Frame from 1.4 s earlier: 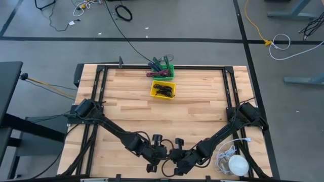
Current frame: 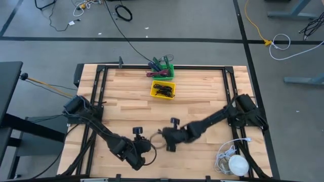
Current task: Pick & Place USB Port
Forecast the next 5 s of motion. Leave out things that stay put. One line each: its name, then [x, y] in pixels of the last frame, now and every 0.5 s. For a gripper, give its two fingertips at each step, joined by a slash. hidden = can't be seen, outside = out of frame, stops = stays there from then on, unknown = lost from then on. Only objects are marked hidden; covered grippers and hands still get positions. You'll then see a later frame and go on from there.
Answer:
robot's left gripper: [148, 141]/[149, 143] [148, 142]/[148, 144] [151, 143]/[151, 145] [151, 144]/[151, 146] [151, 144]/[151, 146] [151, 143]/[151, 145] [147, 125]/[148, 127] [133, 112]/[133, 114] [126, 111]/[127, 113] [124, 112]/[125, 114] [124, 116]/[125, 118]
robot's right gripper: [164, 134]/[164, 134] [161, 109]/[161, 109] [161, 94]/[162, 93] [161, 91]/[162, 90] [160, 91]/[161, 88] [154, 101]/[154, 99] [160, 118]/[159, 116] [182, 120]/[182, 119] [194, 122]/[193, 121] [193, 120]/[193, 119] [193, 120]/[193, 119]

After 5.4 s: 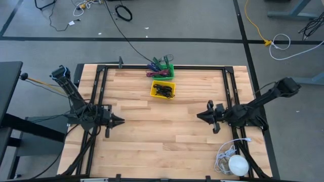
robot's left gripper: [125, 121]/[124, 122] [124, 123]/[124, 125] [124, 123]/[124, 125] [125, 122]/[125, 124] [125, 103]/[125, 104] [120, 85]/[121, 86] [116, 80]/[117, 80] [116, 80]/[117, 80] [116, 80]/[117, 80] [116, 80]/[117, 80] [127, 98]/[127, 99]
robot's right gripper: [197, 117]/[196, 116] [206, 107]/[206, 106] [216, 92]/[215, 91] [223, 81]/[223, 81] [223, 80]/[223, 79] [224, 79]/[223, 79] [224, 77]/[224, 76] [224, 77]/[224, 76] [204, 108]/[204, 107] stops

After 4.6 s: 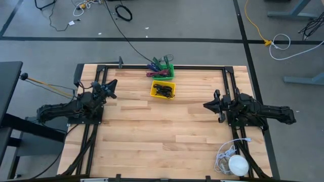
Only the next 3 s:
robot's left gripper: [116, 80]/[117, 80] [127, 106]/[127, 108] stops

